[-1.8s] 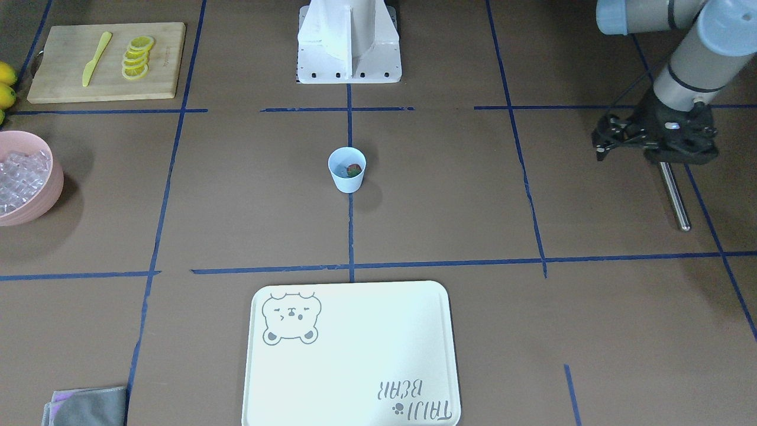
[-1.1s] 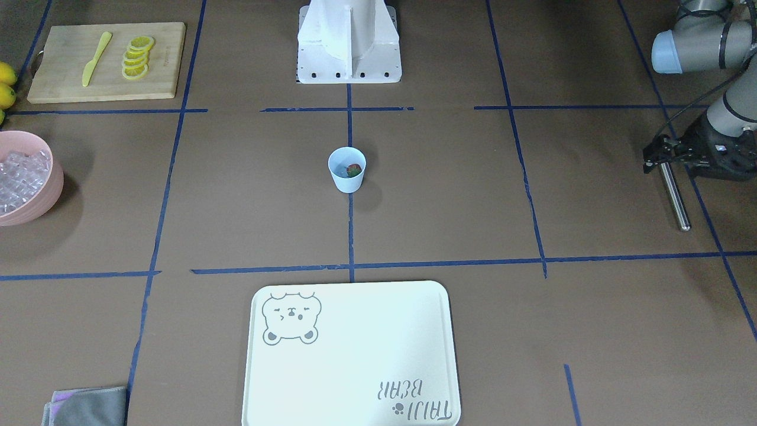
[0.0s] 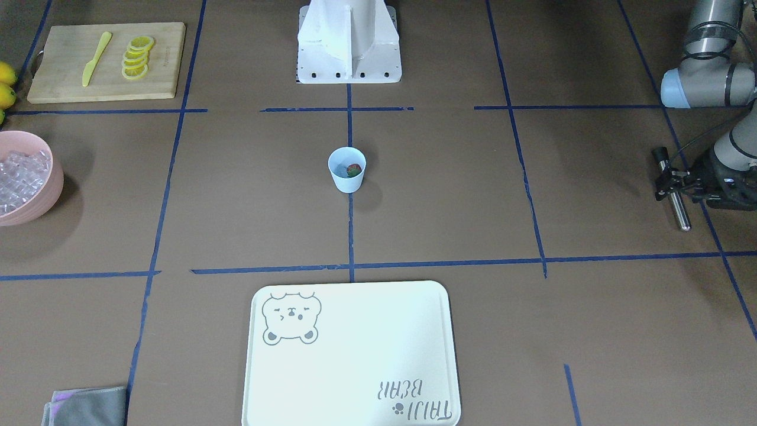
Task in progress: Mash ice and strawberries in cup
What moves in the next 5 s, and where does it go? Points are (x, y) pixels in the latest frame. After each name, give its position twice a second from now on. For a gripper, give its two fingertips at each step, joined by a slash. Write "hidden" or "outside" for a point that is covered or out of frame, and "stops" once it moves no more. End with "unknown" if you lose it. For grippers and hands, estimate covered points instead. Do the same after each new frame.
steel muddler with black tip: (673, 189) (673, 189) (674, 189) (675, 196) (677, 210) (679, 224) (599, 222) (523, 205) (452, 159) (382, 114) (365, 116)
robot's left gripper: (692, 200)/(658, 197) (694, 204)/(661, 201) (693, 204)/(663, 202) (683, 206)/(671, 205) (691, 225)/(679, 223) (673, 252)/(658, 245) (597, 246)/(583, 233) (488, 201)/(480, 186) (410, 140)/(405, 127) (369, 108)/(364, 95) (352, 114)/(346, 101)

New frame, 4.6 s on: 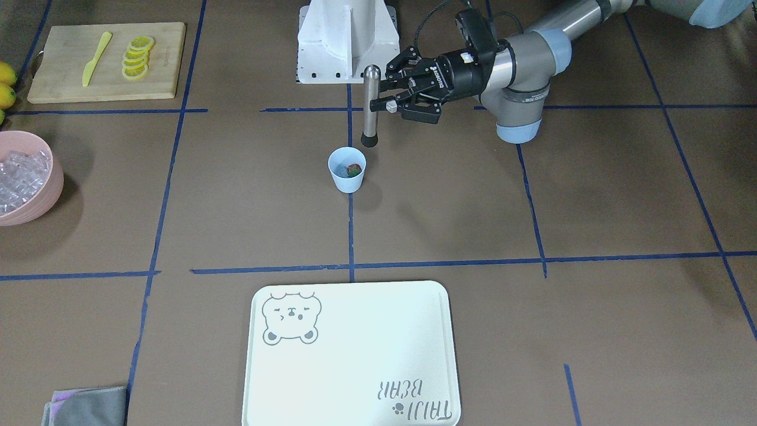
steel muddler with black tip: (370, 106) (364, 118) (357, 129) (350, 140) (348, 142) (345, 143) (340, 134) (335, 124) (410, 139) (507, 161) (605, 183)
robot's left gripper: (365, 106)/(361, 93) (350, 117)/(344, 105) (348, 133)/(342, 121) (346, 139)/(341, 128) (345, 143)/(340, 132) (340, 137)/(334, 125) (335, 125)/(329, 113) (333, 130)/(325, 119) (379, 163)/(369, 153) (470, 188)/(459, 180) (601, 197)/(586, 191)

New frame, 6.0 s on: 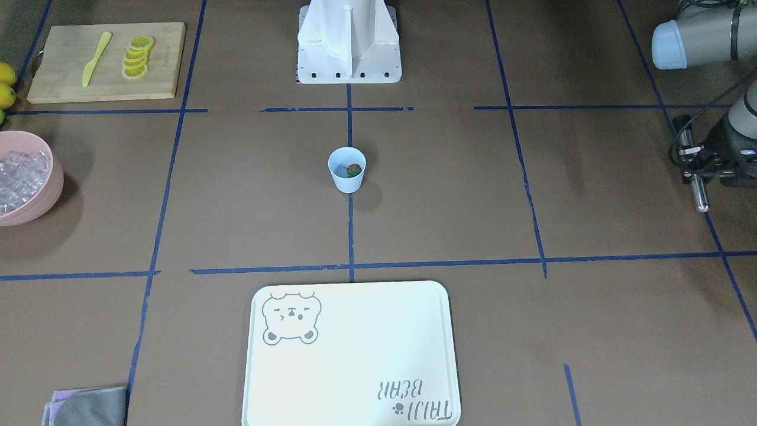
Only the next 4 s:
steel muddler with black tip: (692, 164) (692, 172) (684, 180) (675, 188) (669, 193) stops
robot's left gripper: (701, 182)/(686, 181) (703, 197)/(690, 198) (694, 205)/(681, 205) (685, 204)/(672, 204) (699, 201)/(659, 201) (712, 197)/(670, 192) outside outside outside

